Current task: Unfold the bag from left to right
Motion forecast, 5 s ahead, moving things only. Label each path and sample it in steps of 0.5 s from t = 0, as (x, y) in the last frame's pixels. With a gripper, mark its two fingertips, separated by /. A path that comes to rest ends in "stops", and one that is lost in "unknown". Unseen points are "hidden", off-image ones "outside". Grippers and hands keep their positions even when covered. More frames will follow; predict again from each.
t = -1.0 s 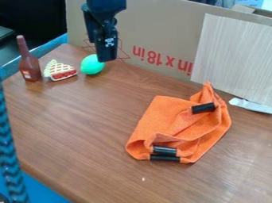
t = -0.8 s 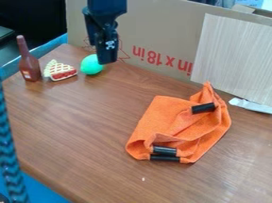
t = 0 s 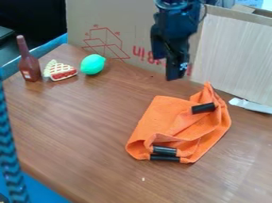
orange cloth bag: (181, 126) (181, 126) (181, 126) (181, 126) (181, 126) (181, 126) (180, 126) (176, 125) (165, 121) (146, 121) (126, 118)
robot gripper: (175, 79)/(159, 58) (206, 95)/(189, 74) (224, 111)/(210, 88) (221, 117)/(208, 94) (211, 119)/(201, 101) (208, 117)/(203, 109) (198, 109)/(194, 105) (165, 99)/(162, 95) (127, 88)/(124, 84) (93, 79)/(90, 75) (64, 79)/(61, 75)

